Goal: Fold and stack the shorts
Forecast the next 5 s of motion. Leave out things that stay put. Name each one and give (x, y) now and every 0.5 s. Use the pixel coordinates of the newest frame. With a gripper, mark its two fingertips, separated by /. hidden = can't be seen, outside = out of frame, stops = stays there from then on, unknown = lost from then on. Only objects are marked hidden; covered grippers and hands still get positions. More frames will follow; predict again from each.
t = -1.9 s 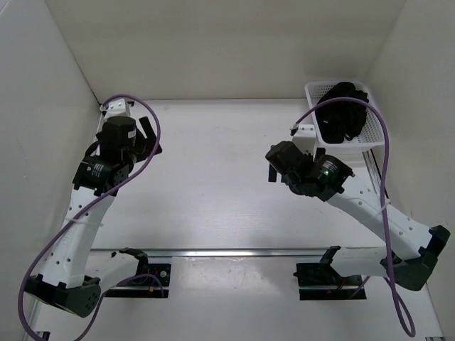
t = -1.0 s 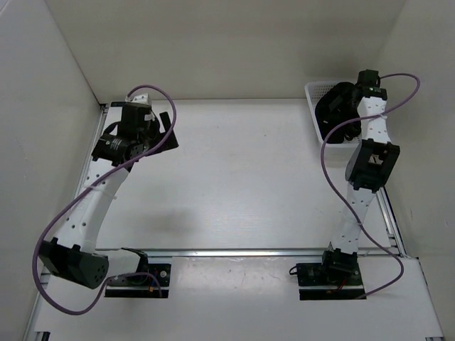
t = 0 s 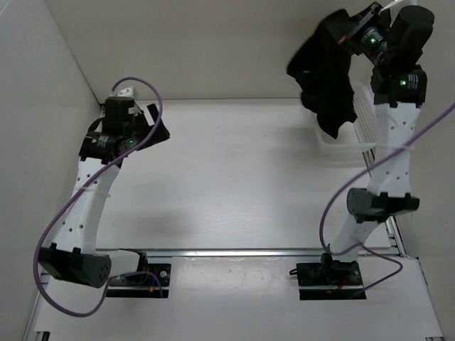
black drawstring shorts: (325, 73) (229, 151) (205, 207) (204, 207) (202, 185) (200, 129) (205, 145) (215, 177) (219, 185) (217, 181) (212, 171)
robot's left gripper: (144, 141)/(168, 132) (128, 142)/(150, 130) (151, 192)/(170, 180) (157, 209)/(174, 194) (167, 183)/(167, 183) (158, 86)/(158, 86) (155, 102)/(155, 102) (159, 118)/(178, 108) (184, 194)/(202, 189) (188, 229)/(209, 221) (177, 201)/(177, 201)
robot's right gripper: (329, 25)/(329, 25) (263, 122)/(275, 124) (259, 176)/(277, 178) (219, 212)/(240, 211) (233, 193)/(233, 193) (263, 92)/(263, 92) (278, 109)/(278, 109) (261, 112)/(280, 117) (290, 174)/(290, 174) (282, 179)/(297, 187) (282, 174)/(295, 183)

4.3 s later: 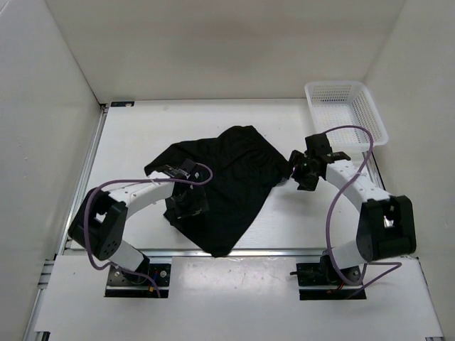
black drawstring shorts: (219, 185) (213, 174) (208, 163) (207, 161) (206, 160) (203, 153) (197, 148) (193, 150) (193, 150) (196, 146) (233, 149)
robot's left gripper: (186, 228)/(207, 220) (189, 217)/(189, 217) (149, 168)/(167, 156) (148, 216)/(166, 201) (157, 196)/(157, 196) (154, 154)/(154, 154) (140, 145)/(140, 145) (143, 159)/(143, 159) (143, 159)/(143, 159) (143, 154)/(143, 154) (151, 159)/(151, 159)
robot's right gripper: (282, 180)/(297, 187) (283, 174)/(296, 184) (281, 170)/(292, 178) (263, 182)/(273, 187) (257, 179)/(269, 187) (265, 140)/(265, 140) (257, 146)/(263, 148) (233, 181)/(246, 188) (233, 163)/(245, 168) (251, 153)/(251, 153) (293, 142)/(293, 142)

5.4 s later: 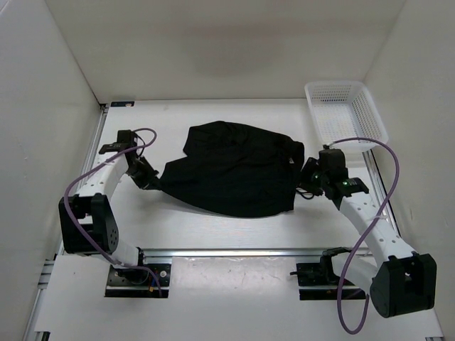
black drawstring shorts: (238, 170) (238, 170) (238, 169) (238, 168) (239, 161) (237, 159) (235, 174) (234, 185) stops
robot's left gripper: (161, 187)/(161, 187) (166, 185)/(166, 185) (167, 185)/(167, 185) (166, 185)/(166, 185) (168, 158)/(168, 158) (161, 119)/(161, 119) (161, 204)/(163, 202) (155, 168)/(170, 156) (194, 147)/(210, 141) (212, 145)/(223, 141) (226, 150)/(226, 150)
robot's right gripper: (294, 181)/(302, 185) (279, 190)/(288, 198) (271, 190)/(282, 200) (283, 195)/(283, 195) (290, 153)/(290, 153) (308, 114)/(308, 114) (292, 206)/(303, 211) (287, 189)/(296, 193) (281, 164)/(289, 168) (281, 171)/(289, 175) (285, 175)/(294, 179)

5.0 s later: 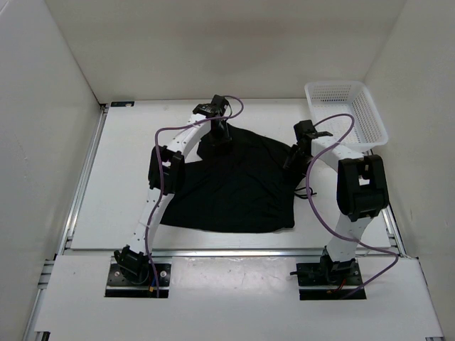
black drawstring shorts: (235, 185) (234, 187) (233, 188) (230, 188) (226, 190) (225, 190) (225, 190) (225, 190) (224, 191) (225, 194) (225, 196)
robot's left gripper: (226, 150)/(226, 150) (221, 146)/(221, 146) (219, 148)/(219, 148) (211, 154)/(211, 154) (201, 151)/(201, 151) (205, 155)/(215, 153) (203, 159)/(203, 159) (184, 173)/(201, 169) (191, 191)/(191, 191) (181, 182)/(195, 178) (218, 146)/(220, 145)
robot's right gripper: (285, 175)/(293, 178) (290, 172)/(303, 178) (292, 178)/(300, 182) (292, 179)/(292, 179) (294, 177)/(294, 177) (295, 177)/(295, 177) (296, 178)/(296, 178) (297, 178)/(298, 179) (289, 185)/(295, 188) (289, 192)/(294, 194) (289, 177)/(306, 183)

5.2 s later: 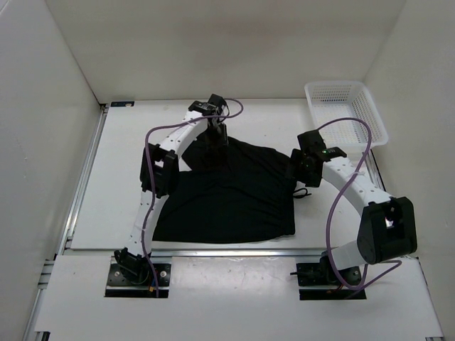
black drawstring shorts: (225, 196) (225, 196) (226, 199) (225, 198) (225, 197) (224, 195) (220, 193) stops
robot's left gripper: (219, 156)/(227, 155) (221, 156)/(221, 156) (226, 177)/(243, 175) (197, 162)/(207, 158) (201, 152)/(203, 151) (195, 132)/(195, 132) (180, 126)/(195, 115) (180, 139)/(192, 133) (185, 151)/(185, 151) (174, 138)/(174, 138) (173, 157)/(184, 152)
robot's right gripper: (289, 179)/(306, 184) (287, 169)/(304, 174) (283, 167)/(299, 172) (284, 169)/(301, 174) (286, 172)/(304, 176) (288, 172)/(305, 176) (288, 173)/(306, 177) stops

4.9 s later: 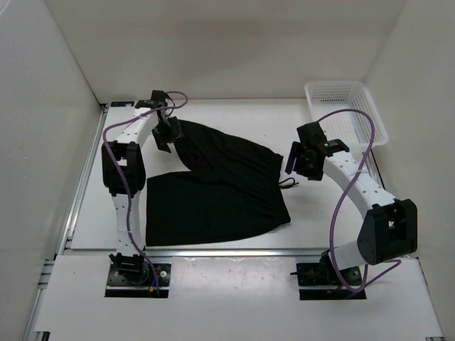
robot's left gripper: (171, 151)/(184, 146) (178, 154)/(185, 151) (182, 152)/(186, 150) (179, 153)/(187, 150) (182, 155)/(185, 154) (180, 152)/(180, 152) (176, 148)/(176, 148) (149, 160)/(149, 160) (143, 158)/(159, 150) (165, 157)/(180, 151) (166, 155)/(180, 149)
robot's right gripper: (290, 172)/(308, 177) (291, 174)/(308, 179) (291, 174)/(308, 179) (290, 174)/(308, 179) (290, 174)/(308, 179) (290, 174)/(308, 179) (290, 174)/(308, 179) (290, 176)/(308, 181) (288, 176)/(306, 181) (267, 161)/(284, 164) (274, 157)/(278, 157)

